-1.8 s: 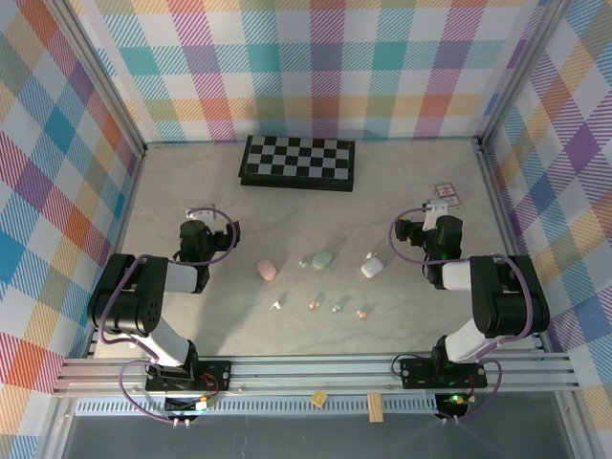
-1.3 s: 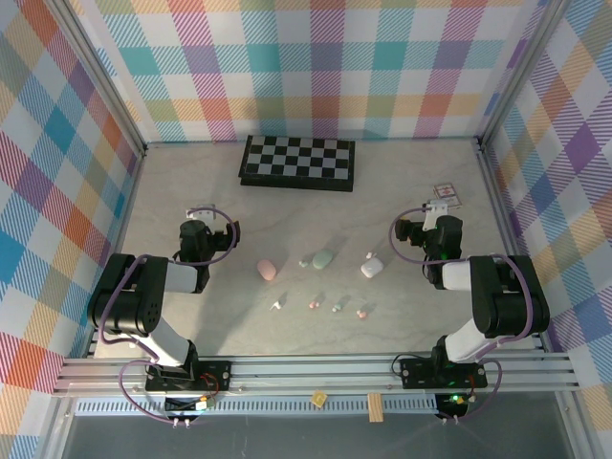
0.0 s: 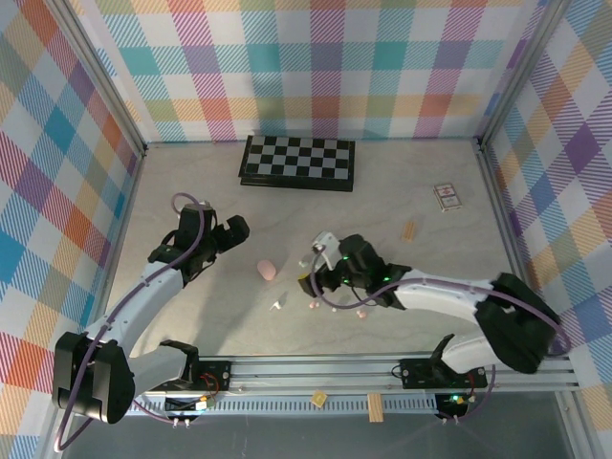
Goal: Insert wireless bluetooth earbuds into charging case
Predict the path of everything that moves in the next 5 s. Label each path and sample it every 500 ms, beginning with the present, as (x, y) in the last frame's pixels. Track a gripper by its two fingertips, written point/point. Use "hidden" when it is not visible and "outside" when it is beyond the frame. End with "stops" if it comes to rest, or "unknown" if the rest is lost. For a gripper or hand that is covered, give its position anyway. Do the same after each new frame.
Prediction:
pink earbud charging case: (267, 270) (267, 270) (267, 270) (267, 270) (272, 274) (278, 279) (284, 280) (294, 265) (304, 249) (312, 238) (311, 240)
robot's left gripper: (213, 238)/(243, 226) (209, 242)/(238, 228) (205, 243)/(235, 229) (205, 242)/(236, 230) (206, 241)/(237, 231) (206, 241)/(237, 232) (206, 241)/(238, 232) (223, 233)/(254, 232) (264, 209)/(283, 237) (299, 230)/(302, 262) (304, 238)/(305, 261)
robot's right gripper: (304, 270)/(327, 248) (262, 277)/(284, 253) (260, 271)/(276, 256) (267, 272)/(275, 263) (281, 280)/(286, 269) (283, 290)/(287, 272) (287, 285)/(289, 274) (297, 278)/(299, 268) (313, 250)/(317, 238) stops

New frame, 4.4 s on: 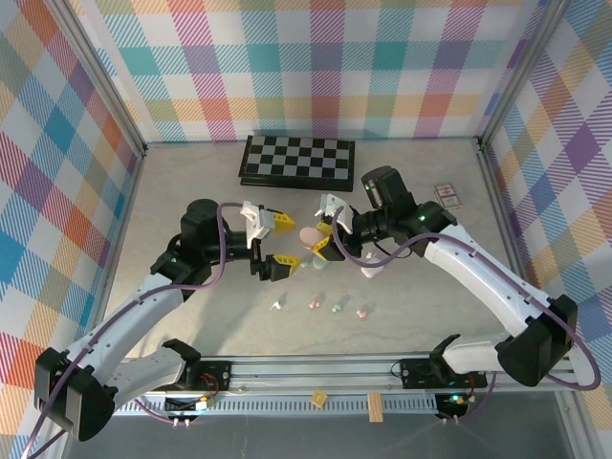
pink earbud charging case: (312, 237) (311, 239) (310, 242) (311, 242) (312, 240) (312, 240) (310, 238) (304, 236) (300, 233) stops
robot's left gripper: (296, 226)/(301, 260) (303, 237)/(305, 262) (308, 238)/(309, 257) (310, 241)/(310, 254) (309, 241)/(310, 253) (308, 244)/(309, 256) (307, 242)/(309, 253) (301, 241)/(304, 252) (297, 236)/(301, 247) stops
robot's right gripper: (315, 244)/(317, 232) (313, 248)/(314, 234) (313, 250)/(313, 237) (315, 252)/(315, 235) (320, 238)/(322, 219) (321, 229)/(328, 206) (333, 224)/(351, 194) (366, 234)/(395, 231) (362, 294)/(383, 303) (354, 301)/(369, 311) (348, 288)/(362, 296)

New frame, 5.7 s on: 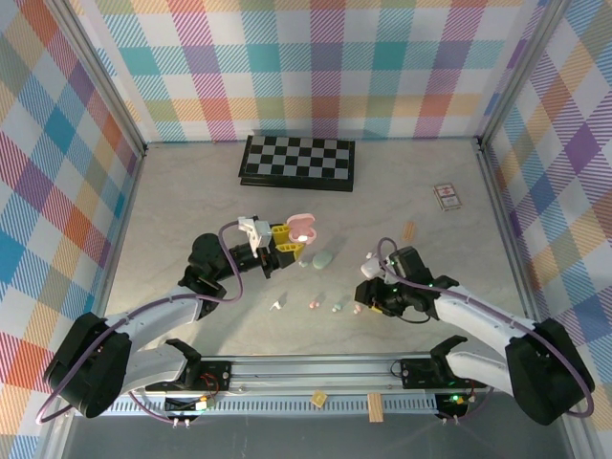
pink earbud charging case: (301, 229) (300, 229) (300, 228) (300, 228) (299, 229) (299, 229) (300, 227) (305, 227) (311, 228) (318, 230) (319, 234)
pink earbud: (358, 309) (357, 309) (356, 309) (354, 309) (352, 309) (352, 305) (361, 290) hidden hidden hidden (330, 240)
robot's left gripper: (299, 231)/(303, 242) (298, 231)/(302, 241) (297, 230)/(301, 241) (297, 231)/(301, 241) (297, 231)/(301, 242) (296, 232)/(300, 243) (297, 231)/(302, 241) (303, 229)/(308, 239) (309, 231)/(313, 240) (317, 235)/(320, 244) (318, 239)/(321, 248)
robot's right gripper: (357, 295)/(369, 300) (351, 297)/(363, 302) (353, 298)/(362, 302) (350, 298)/(357, 301) (350, 300)/(356, 302) (350, 301)/(354, 302) (368, 273)/(372, 274) (382, 269)/(386, 270) (375, 262)/(380, 262) (351, 236)/(355, 235) (333, 225)/(337, 224)

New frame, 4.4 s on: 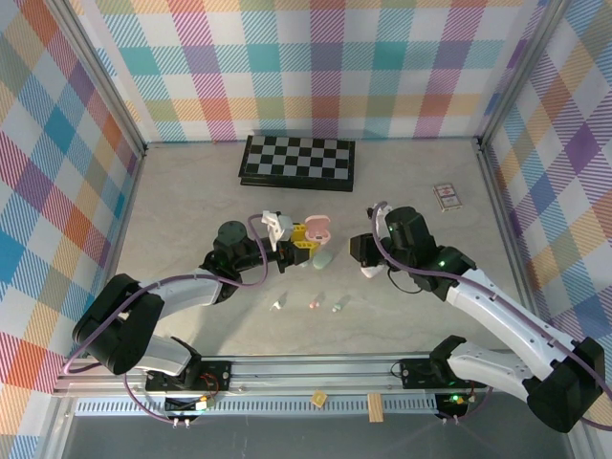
pink earbud charging case: (318, 229) (319, 234) (319, 234) (319, 234) (320, 232) (318, 230) (304, 220) (288, 209) (274, 199) stops
pink earbud: hidden (330, 240) (328, 240) (325, 240) (324, 239) (324, 236) (311, 225) (296, 214) (281, 203) stops
robot's left gripper: (316, 233)/(320, 242) (317, 238)/(320, 248) (318, 238)/(321, 248) (318, 238)/(321, 248) (318, 236)/(322, 246) (316, 232)/(320, 241) (295, 217)/(300, 226) (277, 208)/(283, 216) (271, 204)/(278, 213) stops
robot's right gripper: (354, 239)/(358, 238) (334, 224)/(338, 223) (330, 226)/(334, 224) (328, 228)/(332, 226) (324, 231)/(333, 226) (347, 228)/(362, 222) (343, 265)/(358, 263) (308, 287)/(320, 276) (300, 301)/(307, 287) (303, 304)/(309, 292) (308, 307)/(312, 298)

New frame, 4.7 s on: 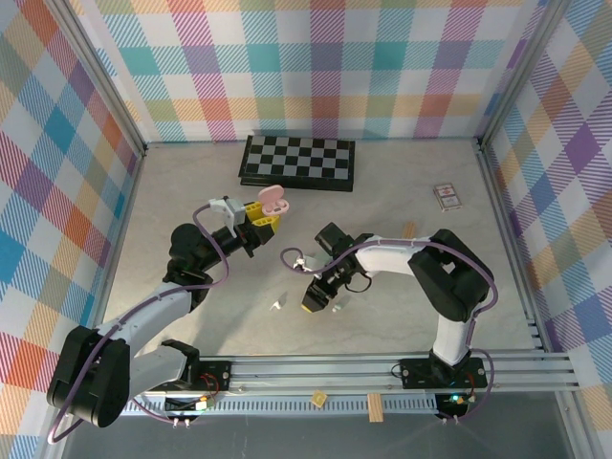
robot's right gripper: (305, 306)/(310, 294) (309, 307)/(313, 299) (311, 307)/(314, 302) (312, 312)/(316, 304) (312, 313)/(315, 308) (313, 316)/(318, 309) (312, 318)/(317, 310) (305, 315)/(309, 306) (308, 323)/(311, 315) (311, 323)/(313, 318) (313, 316)/(314, 314)

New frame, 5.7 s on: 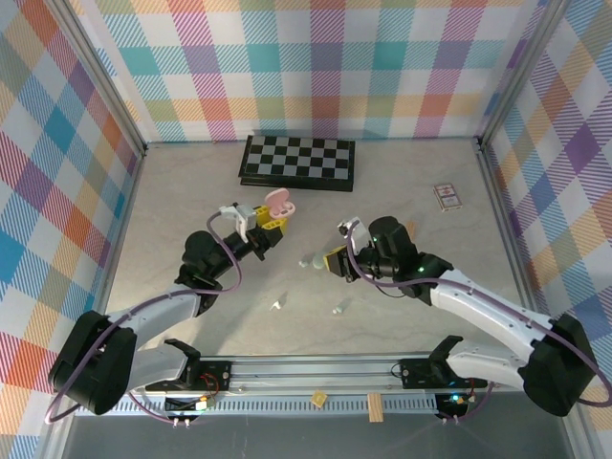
pink earbud charging case: (279, 204) (294, 209) (301, 211) (302, 210) (302, 210) (302, 212) (302, 216) (303, 215) (303, 213) (304, 216) (309, 217)
pink earbud: (288, 207) (301, 211) hidden hidden hidden hidden hidden hidden hidden hidden hidden
pink earbud: hidden (312, 220) (304, 219) hidden (296, 218) (297, 220) (298, 224) hidden hidden hidden hidden
robot's left gripper: (279, 209)/(286, 217) (293, 217)/(300, 225) (300, 215)/(307, 224) (300, 216)/(307, 225) (299, 215)/(307, 223) (300, 215)/(308, 224) (302, 219)/(308, 228) (301, 217)/(308, 226) (300, 213)/(307, 221) (300, 214)/(307, 223) (292, 210)/(313, 238)
robot's right gripper: (327, 254)/(331, 251) (322, 221)/(326, 218) (306, 213)/(310, 211) (297, 212)/(300, 210) (296, 214)/(306, 207) (303, 201)/(321, 191) (295, 197)/(317, 186) (312, 207)/(338, 197) (313, 208)/(322, 213) (304, 203)/(305, 208) (319, 205)/(322, 208)

